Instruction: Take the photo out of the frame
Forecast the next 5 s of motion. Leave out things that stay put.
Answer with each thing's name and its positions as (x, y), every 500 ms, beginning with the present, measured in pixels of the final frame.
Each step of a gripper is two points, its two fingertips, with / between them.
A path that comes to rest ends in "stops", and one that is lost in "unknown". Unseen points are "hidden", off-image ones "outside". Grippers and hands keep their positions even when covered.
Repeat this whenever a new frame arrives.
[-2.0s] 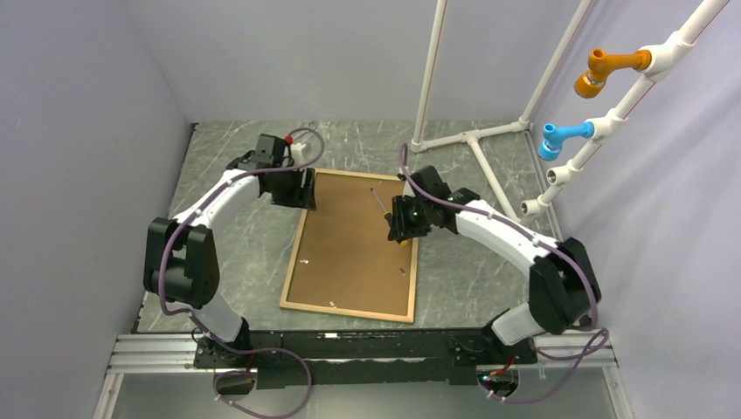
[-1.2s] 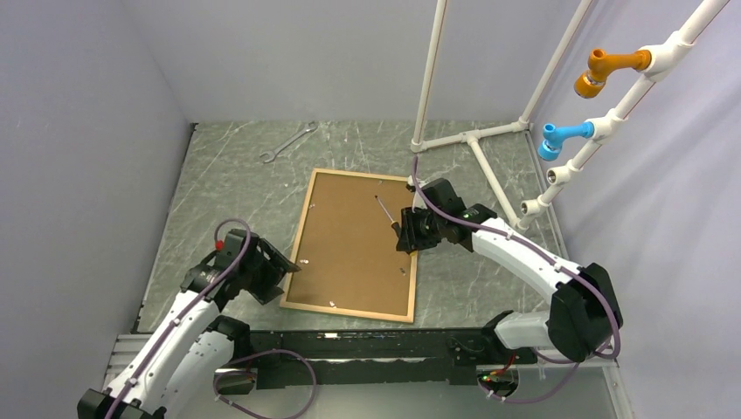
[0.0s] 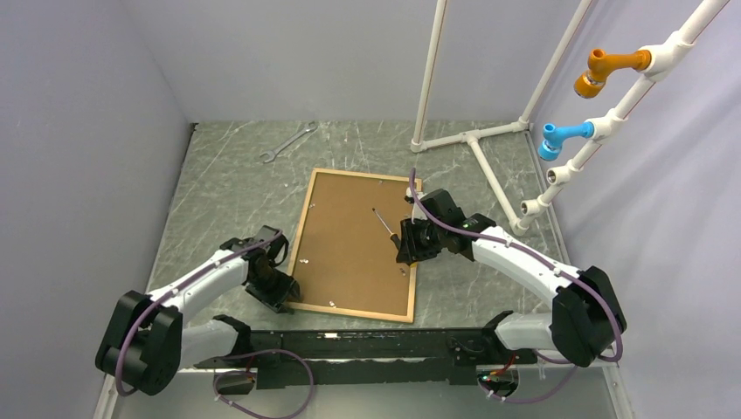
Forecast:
wooden picture frame: (358, 243) (366, 259) (339, 240) (335, 234) stops
black and yellow screwdriver: (393, 235) (395, 233) (400, 235) (419, 236) (395, 237) (362, 251) (356, 259) (352, 267) (347, 259) (347, 229) (345, 229)
robot's left gripper: (291, 311)/(299, 301) (280, 281)/(280, 281) (254, 232)/(254, 232) (245, 219)/(259, 214) (289, 184)/(305, 185) (345, 215)/(351, 247) (361, 252)/(358, 287) (356, 261)/(355, 279) (352, 255)/(352, 260) (346, 231)/(348, 235) (349, 232)/(350, 236)
robot's right gripper: (399, 259)/(407, 257) (401, 256)/(408, 254) (405, 258)/(413, 257) (421, 259)/(430, 258) (398, 259)/(407, 257) (371, 271)/(378, 268) (366, 287)/(370, 284) (364, 288)/(368, 286) (361, 273)/(375, 267) (362, 236)/(375, 233) (348, 222)/(359, 223)

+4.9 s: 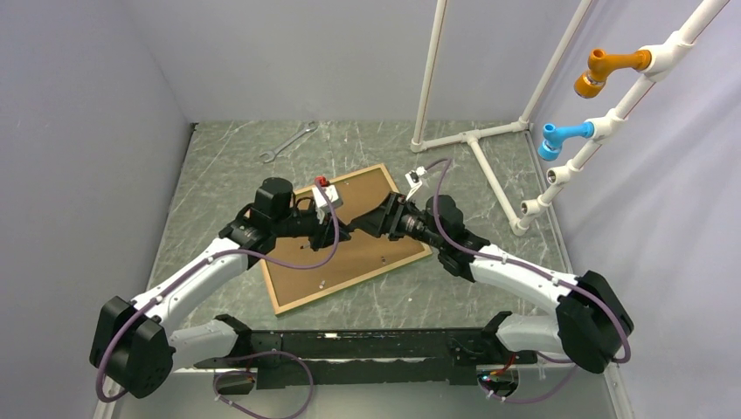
black and yellow screwdriver: (345, 229) (345, 228) (371, 223) (401, 213) (407, 208) (408, 206) (408, 203) (408, 200) (408, 200) (408, 202) (410, 207)
robot's left gripper: (349, 232)/(350, 235) (350, 230)/(351, 234) (321, 196)/(337, 213) (230, 213)/(248, 205) (238, 227)/(253, 218) (249, 225)/(256, 222) stops
robot's right gripper: (352, 221)/(364, 223) (345, 223)/(350, 223) (371, 214)/(380, 214) (402, 203)/(412, 202) (401, 204)/(411, 202) (401, 199)/(411, 196) (401, 198)/(411, 194) (402, 197)/(411, 192) (403, 198)/(412, 193) (406, 205)/(415, 200) (409, 213)/(419, 208)

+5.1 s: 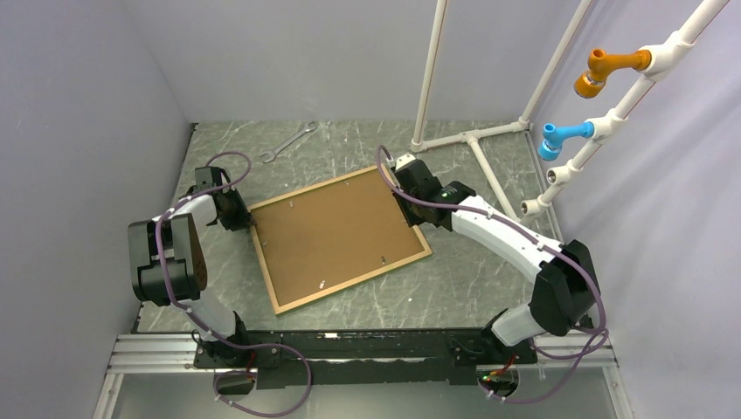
black and yellow screwdriver: (411, 208) (413, 210) (414, 212) (412, 210) (410, 209) (409, 209) (410, 212) (421, 213) (430, 218) stops
robot's left gripper: (250, 224)/(254, 222) (250, 224)/(254, 222) (250, 224)/(254, 222) (251, 224)/(254, 222) (251, 224)/(254, 222) (251, 224)/(254, 222) (251, 224)/(254, 222) (249, 225)/(256, 222) (230, 204)/(247, 193) (314, 269)/(331, 256) (341, 297)/(358, 276)
robot's right gripper: (411, 216)/(420, 211) (411, 223)/(420, 218) (412, 225)/(422, 221) (411, 216)/(420, 211) (409, 213)/(419, 209) (410, 217)/(420, 213) (406, 226)/(416, 221) (415, 218)/(425, 215) (423, 223)/(433, 219) stops

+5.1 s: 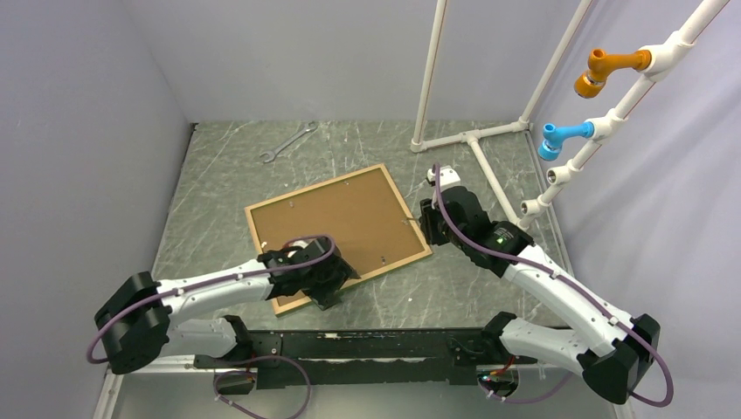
black and yellow screwdriver: (433, 221) (433, 221) (433, 222) (440, 220) (455, 215) (454, 218) (453, 217) (452, 217) (451, 217) (448, 217) (444, 218)
robot's left gripper: (341, 298)/(358, 277) (336, 291)/(353, 268) (349, 278)/(363, 259) (321, 255)/(349, 243) (344, 253)/(367, 259) (378, 258)/(387, 274) (378, 271)/(381, 280) (378, 273)/(378, 279) (378, 271)/(377, 278) (323, 237)/(347, 248) (241, 252)/(262, 236)
robot's right gripper: (423, 226)/(434, 222) (423, 226)/(433, 222) (423, 226)/(433, 223) (423, 227)/(433, 224) (451, 220)/(460, 223) (453, 218)/(461, 222) (452, 219)/(460, 222) (451, 219)/(459, 222) (452, 219)/(460, 222) (450, 221)/(458, 224) (444, 221)/(452, 223)

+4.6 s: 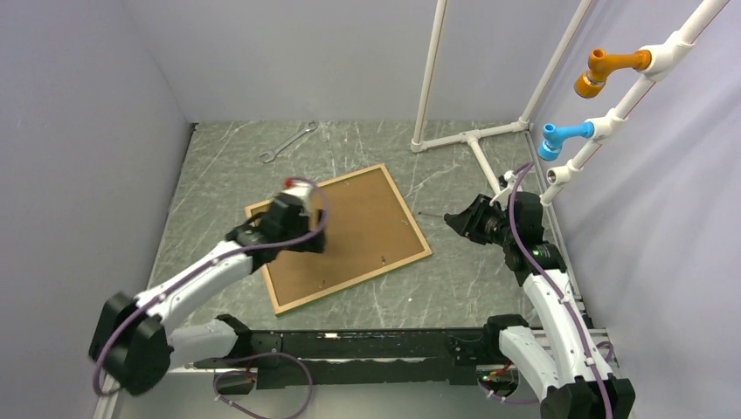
wooden picture frame: (335, 234) (335, 234) (342, 234) (343, 238) (335, 244) (335, 244) (335, 244) (335, 244) (337, 243) (345, 241) (349, 240)
black and yellow screwdriver: (448, 218) (443, 218) (440, 218) (432, 222) (419, 231) (417, 231) (414, 231) (412, 231) (413, 230) (423, 220) (427, 217)
robot's left gripper: (297, 237)/(326, 240) (242, 246)/(260, 233) (256, 221)/(259, 220) (271, 204)/(273, 204) (255, 189)/(274, 193) (245, 224)/(266, 211) (264, 304)/(276, 275) (267, 307)/(271, 290) (269, 286)/(269, 286) (269, 257)/(269, 256) (269, 247)/(269, 247)
robot's right gripper: (449, 221)/(457, 224) (444, 221)/(451, 223) (442, 220)/(449, 222) (437, 225)/(445, 227) (417, 235)/(426, 234) (415, 235)/(425, 234) (412, 235)/(421, 234) (412, 235)/(421, 234) (411, 235)/(420, 233) (420, 228)/(429, 228) (421, 217)/(431, 217)

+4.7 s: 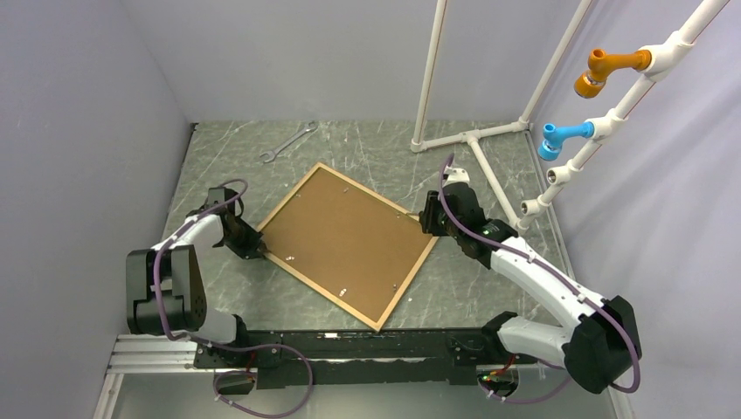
black and yellow screwdriver: (427, 216) (427, 217) (427, 218) (426, 219) (419, 219) (419, 213) (418, 218) (416, 220) stops
robot's left gripper: (267, 254)/(267, 253) (270, 245)/(270, 245) (270, 245)/(270, 245) (270, 245)/(270, 245) (270, 245)/(270, 244) (253, 241)/(270, 227) (274, 263)/(291, 247) (298, 290)/(313, 272) (314, 288)/(321, 281) (308, 269)/(312, 267) (291, 247)/(295, 247)

